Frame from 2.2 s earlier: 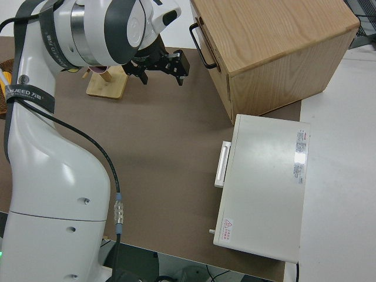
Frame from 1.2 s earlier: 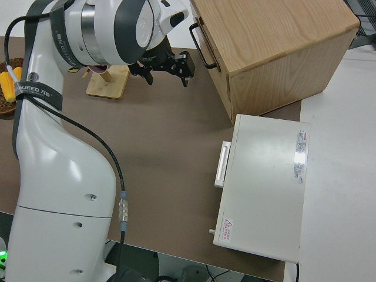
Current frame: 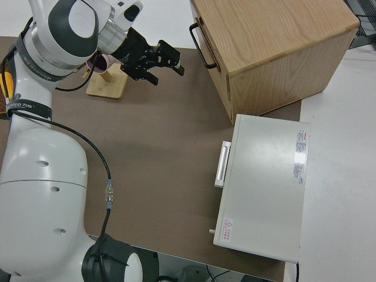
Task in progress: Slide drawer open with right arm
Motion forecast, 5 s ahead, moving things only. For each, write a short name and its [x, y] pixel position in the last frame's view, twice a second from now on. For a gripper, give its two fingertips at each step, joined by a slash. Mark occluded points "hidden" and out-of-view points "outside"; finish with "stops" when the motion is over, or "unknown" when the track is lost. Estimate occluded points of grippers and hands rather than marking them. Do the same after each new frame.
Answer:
wooden drawer with black handle: [257, 31] [257, 31] [257, 31] [257, 31] [257, 31] [257, 31] [257, 31] [257, 31] [257, 31] [257, 31] [247, 35]
robot's right gripper: [183, 73]/[159, 82] [174, 67]/[160, 82] [181, 57]/[173, 76] [186, 42]/[184, 64] [193, 28]/[194, 51] [194, 28]/[199, 51] [201, 30]/[205, 48] [197, 37]/[199, 44] [198, 39]/[199, 44] [199, 39]/[200, 44] [197, 41]/[197, 46]

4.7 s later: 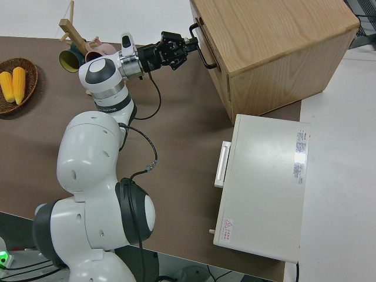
wooden drawer with black handle: [257, 31] [242, 37] [228, 43] [213, 49] [198, 55] [184, 61] [179, 63] [175, 65] stops
small green carton: hidden hidden hidden [204, 64] [189, 71] [175, 77] [171, 78] [167, 80] stops
robot's right gripper: [199, 39]/[200, 44] [193, 43]/[193, 47] [175, 51]/[176, 55] [153, 60]/[154, 64] [136, 67]/[138, 71] [122, 73]/[124, 77] [115, 76]/[117, 80] [109, 77]/[113, 83] [95, 75]/[108, 91] [96, 80]/[102, 95] [106, 79]/[98, 91]

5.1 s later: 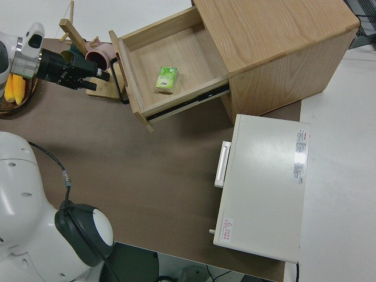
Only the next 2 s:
robot's right gripper: [109, 79]/[97, 88] [119, 78]/[98, 80] [139, 76]/[111, 73] [166, 75]/[134, 70] [173, 75]/[140, 71]

